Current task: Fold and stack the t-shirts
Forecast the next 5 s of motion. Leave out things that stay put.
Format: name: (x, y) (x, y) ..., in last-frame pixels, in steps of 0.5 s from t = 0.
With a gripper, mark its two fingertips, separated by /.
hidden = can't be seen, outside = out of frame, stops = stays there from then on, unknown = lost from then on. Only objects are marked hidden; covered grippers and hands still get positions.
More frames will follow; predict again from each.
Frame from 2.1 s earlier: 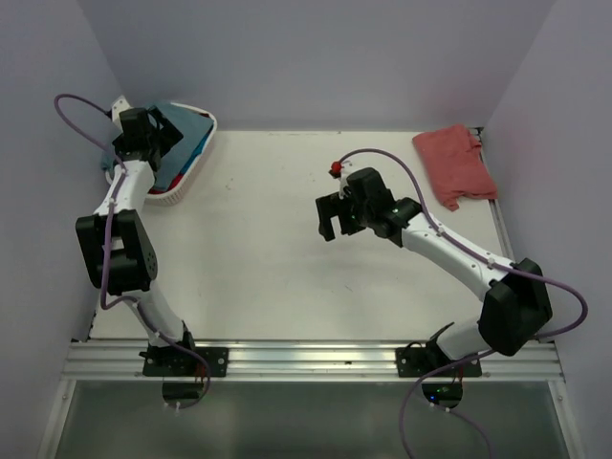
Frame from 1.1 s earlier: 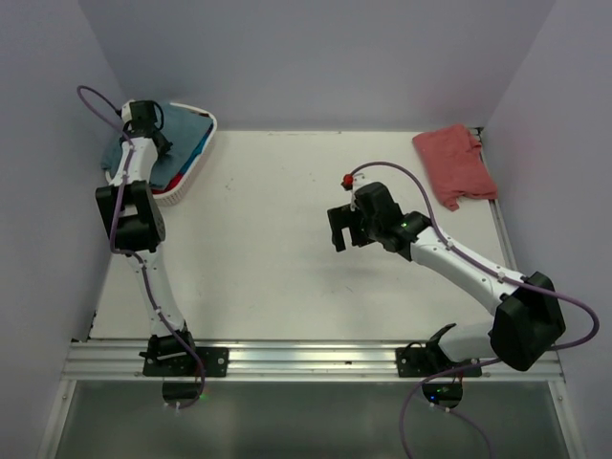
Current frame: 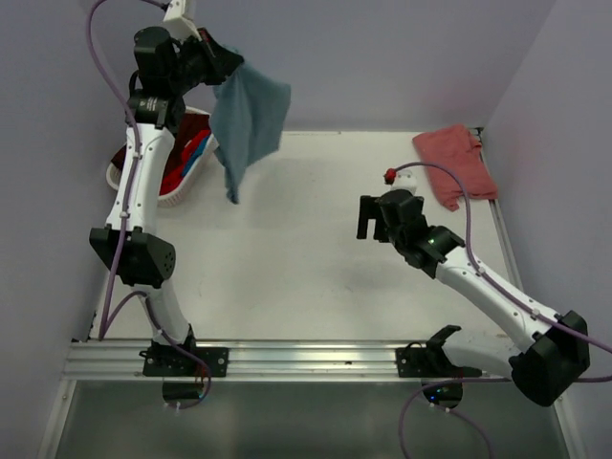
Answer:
blue-grey t-shirt: (249, 122) (335, 173) (322, 203) (298, 241) (293, 248) stops
robot's left gripper: (243, 57)/(243, 57) (335, 92)/(335, 92) (336, 158)/(336, 158) (253, 240)/(254, 240) (237, 263)/(246, 261) (233, 264)/(241, 262) stops
robot's right gripper: (361, 223)/(396, 222) (396, 214)/(431, 225) (407, 211)/(443, 225) (383, 218)/(418, 225) (323, 221)/(347, 218) (314, 218)/(334, 215) (325, 214)/(330, 213) (320, 213)/(327, 213) (326, 212)/(332, 213) (323, 211)/(327, 214) (326, 210)/(332, 214)

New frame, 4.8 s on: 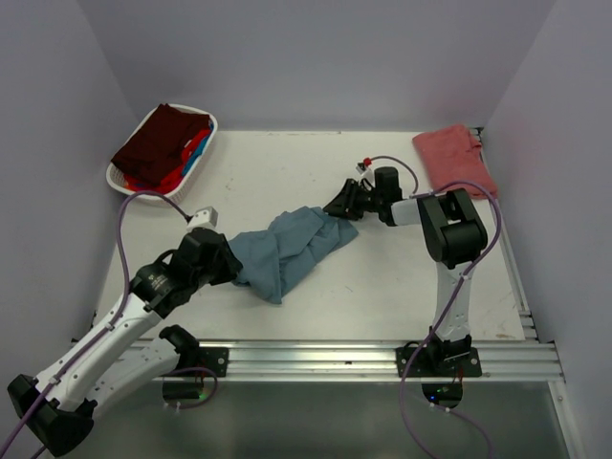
blue-grey t-shirt: (289, 249) (289, 249) (289, 248) (318, 244) (349, 236) (354, 235) (352, 237) (349, 239) (341, 248) (338, 268) (335, 281)
robot's left gripper: (235, 266)/(241, 265) (235, 266)/(241, 265) (236, 268)/(241, 267) (239, 268)/(244, 266) (237, 257)/(248, 254) (318, 183)/(340, 188) (340, 213)/(355, 220) (313, 228)/(313, 228) (261, 264)/(261, 264) (269, 326)/(275, 326) (269, 302)/(305, 312)
robot's right gripper: (324, 211)/(330, 214) (328, 210)/(334, 214) (316, 215)/(319, 216) (358, 213)/(358, 213) (407, 200)/(407, 200) (400, 207)/(400, 207) (400, 208)/(400, 208) (401, 209)/(401, 209) (402, 211)/(402, 211) stops

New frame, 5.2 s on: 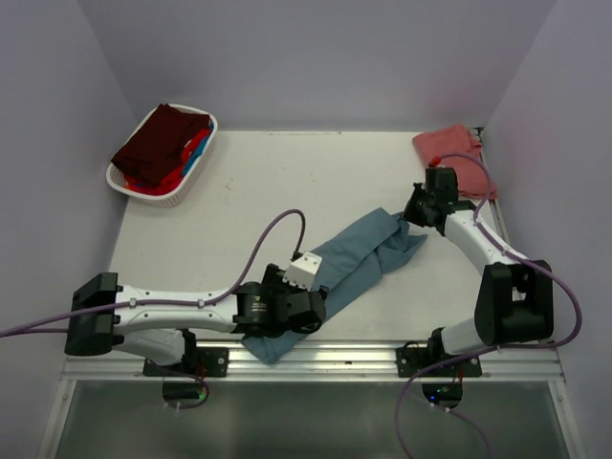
blue-grey t-shirt: (333, 283) (333, 283) (331, 282) (331, 274) (335, 259) (323, 237) (351, 253) (367, 264) stops
robot's left gripper: (279, 290)/(312, 305) (312, 278)/(334, 300) (316, 278)/(331, 296) (314, 276)/(315, 277) (301, 238)/(301, 238) (248, 214)/(250, 215) (168, 194)/(171, 194) (254, 230)/(268, 235) (334, 263)/(350, 279) (349, 296)/(361, 314) (352, 296)/(357, 304)
robot's right gripper: (403, 216)/(403, 216) (403, 217)/(403, 217) (403, 217)/(403, 217) (403, 217)/(403, 217) (404, 216)/(404, 216) (423, 202)/(423, 202) (460, 179)/(460, 179) (451, 197)/(451, 197) (433, 208)/(433, 208) stops

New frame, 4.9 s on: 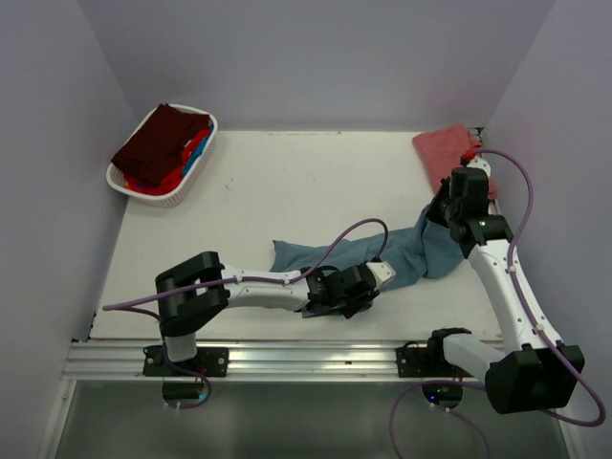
blue-grey t-shirt: (366, 266) (366, 266) (362, 268) (321, 248) (293, 267) (299, 273) (300, 273) (300, 273) (300, 265) (300, 255) (299, 249)
robot's left gripper: (351, 295)/(358, 306) (349, 293)/(349, 293) (332, 262)/(332, 262) (241, 169)/(241, 169) (212, 154)/(212, 154) (206, 157)/(206, 157) (211, 173)/(211, 173) (209, 179)/(209, 179) (208, 179)/(208, 179) (202, 172)/(202, 172) (191, 167)/(191, 167)
robot's right gripper: (431, 207)/(431, 207) (431, 207)/(431, 207) (429, 214)/(429, 214) (404, 247)/(404, 247) (399, 287)/(399, 287) (395, 279)/(424, 280) (368, 248)/(379, 247) (372, 269)/(376, 269) (385, 273)/(385, 273) (414, 215)/(414, 215) (388, 244)/(388, 244)

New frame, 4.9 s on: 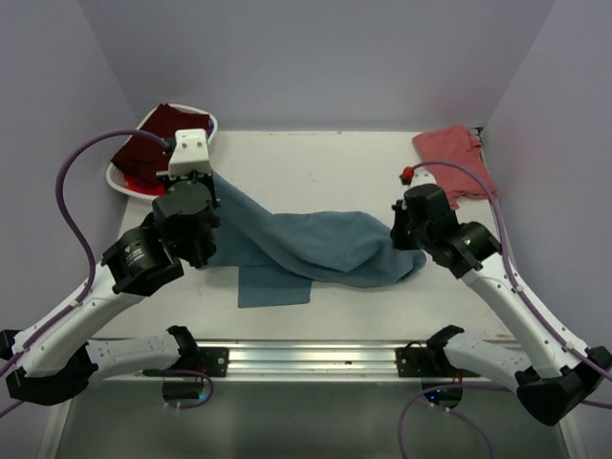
blue-grey t-shirt: (299, 247) (298, 263) (295, 266) (296, 265) (315, 244) (316, 240) (301, 248) (291, 253) (295, 253) (292, 251) (280, 239)
robot's left gripper: (191, 166)/(191, 166) (196, 171)/(196, 171) (194, 175)/(194, 175) (196, 177)/(196, 177) (192, 176)/(192, 176) (178, 176)/(178, 176) (177, 178)/(177, 178) (184, 178)/(184, 178) (182, 181)/(182, 181) (180, 183)/(180, 183) (186, 175)/(186, 175)
robot's right gripper: (393, 234)/(393, 234) (373, 299)/(406, 292) (367, 275)/(386, 273) (381, 280)/(381, 280) (420, 195)/(420, 195) (421, 199)/(421, 199) (392, 218)/(417, 220) (338, 294)/(351, 288) (317, 317)/(328, 309) (322, 306)/(322, 306) (390, 190)/(390, 190)

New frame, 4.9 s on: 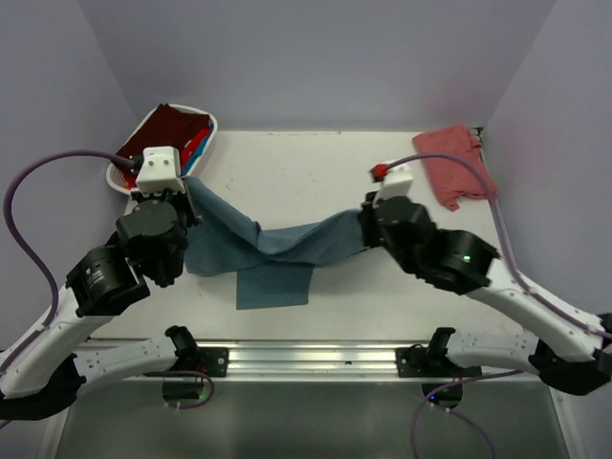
blue-grey t-shirt: (273, 246) (302, 217) (318, 196) (325, 201) (325, 227) (325, 252) (318, 252) (308, 265) (299, 277) (314, 273) (316, 270)
robot's left gripper: (181, 181)/(181, 181) (219, 114)/(219, 114) (213, 63)/(213, 63) (160, 110)/(160, 110) (57, 147)/(57, 147) (206, 151)/(206, 151) (206, 149)/(206, 149) (46, 318)/(46, 318) (168, 116)/(168, 116) (208, 152)/(208, 152) (209, 156)/(209, 156)
robot's right gripper: (359, 215)/(359, 215) (455, 134)/(455, 134) (446, 88)/(446, 88) (479, 131)/(479, 131) (588, 117)/(588, 117) (429, 173)/(429, 173) (415, 162)/(415, 162) (507, 255)/(508, 254) (435, 138)/(435, 138) (406, 182)/(406, 182) (405, 175)/(405, 175)

